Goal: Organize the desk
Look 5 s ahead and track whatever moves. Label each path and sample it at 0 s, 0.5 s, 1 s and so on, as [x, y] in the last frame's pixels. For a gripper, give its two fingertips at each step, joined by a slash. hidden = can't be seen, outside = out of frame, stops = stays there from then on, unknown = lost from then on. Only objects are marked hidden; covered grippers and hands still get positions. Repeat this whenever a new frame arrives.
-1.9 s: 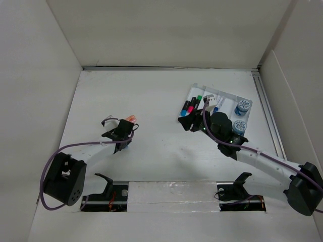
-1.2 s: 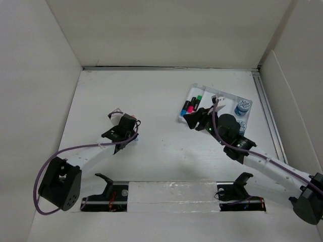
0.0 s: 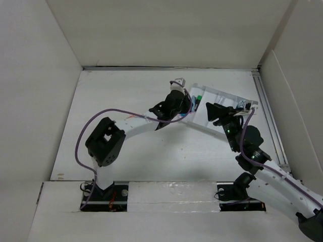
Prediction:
light blue correction tape: [193, 104] [203, 110] [205, 116] [206, 117] [206, 117] [206, 117] [206, 117] [206, 117] [206, 117] hidden hidden
pink correction tape: hidden [130, 125] hidden hidden hidden hidden hidden hidden hidden [135, 123] [137, 124]
robot's left gripper: [191, 104]/[192, 104] [201, 108]/[204, 109] [192, 109]/[198, 110] [136, 115]/[142, 113] [127, 119]/[135, 116] [128, 120]/[134, 117] [130, 122]/[137, 119] [141, 124]/[147, 122] [126, 116]/[132, 111] [126, 123]/[130, 120] [129, 122]/[130, 122]
robot's right gripper: [207, 102]/[213, 103] [207, 102]/[213, 102] [205, 102]/[211, 103] [197, 105]/[204, 106] [194, 105]/[201, 105] [194, 105]/[201, 105] [194, 105]/[201, 105] [193, 104]/[200, 105] [195, 104]/[195, 104] stops

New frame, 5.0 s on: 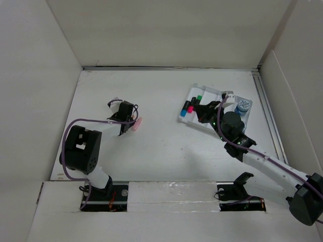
robot's left gripper: [128, 123]/[130, 121] [130, 125]/[132, 124] [133, 123]/[137, 121] [136, 126]/[143, 123] [130, 122]/[136, 119] [131, 123]/[137, 121] [134, 124]/[141, 123] [135, 124]/[141, 123] [138, 126]/[141, 125] [160, 114]/[164, 114] [197, 109]/[200, 109]
robot's right gripper: [194, 105]/[194, 105] [193, 105]/[193, 105] [191, 106]/[191, 106] [191, 106]/[191, 106] [190, 105]/[190, 105] [188, 106]/[191, 106] [185, 106]/[194, 105] [184, 106]/[194, 106] [184, 107]/[193, 106] [195, 103]/[201, 103] [207, 103]/[208, 103]

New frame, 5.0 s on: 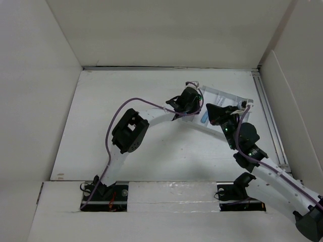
robot's left gripper: [197, 109]/[200, 109] [201, 110]/[205, 110] [183, 113]/[189, 114] [127, 115]/[140, 111] [124, 113]/[137, 109] [123, 118]/[132, 115] [134, 120]/[135, 119] [144, 122]/[145, 121] [128, 120]/[135, 114] [123, 129]/[129, 121] [122, 123]/[126, 117]
robot's right gripper: [207, 103]/[208, 103] [203, 104]/[206, 104] [212, 102]/[212, 102] [195, 106]/[203, 107] [193, 106]/[201, 106] [193, 106]/[201, 106] [193, 105]/[201, 105] [192, 105]/[200, 105] [190, 105]/[199, 105] [187, 106]/[197, 105] [185, 107]/[195, 105]

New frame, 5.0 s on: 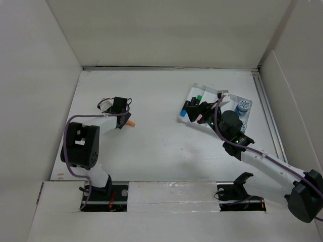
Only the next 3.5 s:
orange correction tape: [129, 123] [130, 122] [132, 122] [151, 117] [178, 112] [192, 114] [203, 115] [203, 115]
robot's left gripper: [122, 123]/[126, 117] [126, 118]/[131, 114] [128, 118]/[131, 116] [140, 117]/[143, 115] [191, 97]/[196, 97] [201, 106]/[205, 106] [199, 103]/[215, 104] [173, 96]/[191, 98]
robot's right gripper: [185, 107]/[195, 105] [186, 106]/[195, 105] [187, 105]/[196, 104] [190, 104]/[200, 103] [208, 102]/[217, 103] stops

